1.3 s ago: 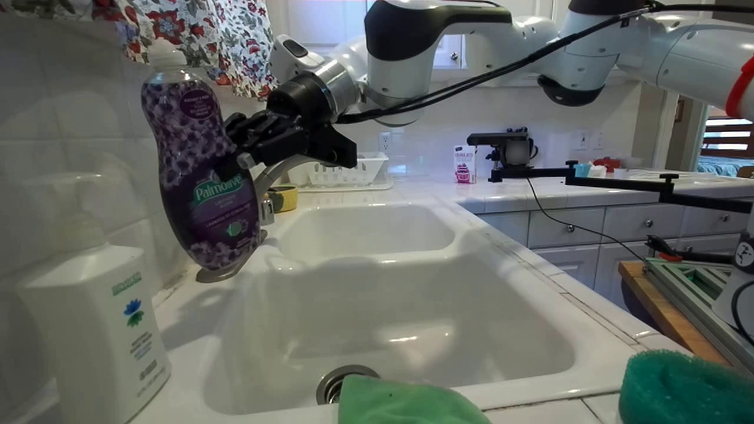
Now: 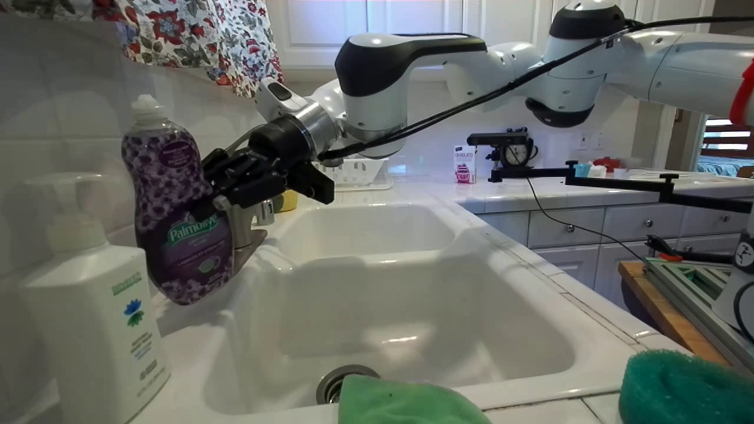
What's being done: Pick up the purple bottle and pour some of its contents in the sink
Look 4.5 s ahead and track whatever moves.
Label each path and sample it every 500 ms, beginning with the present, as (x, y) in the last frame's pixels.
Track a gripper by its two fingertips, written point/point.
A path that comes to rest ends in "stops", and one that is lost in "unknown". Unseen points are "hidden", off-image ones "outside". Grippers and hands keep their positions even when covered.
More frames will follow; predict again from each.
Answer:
purple dish soap bottle: (176, 207) (172, 217) (168, 227) (170, 235) stops
gripper: (180, 207)/(194, 216) (171, 217)/(187, 226) (170, 226)/(186, 234) (155, 222)/(186, 236) (145, 213)/(191, 231) (144, 195)/(185, 212) (170, 199)/(209, 212) (204, 190)/(241, 201) (233, 181)/(271, 189) (291, 163)/(329, 164)

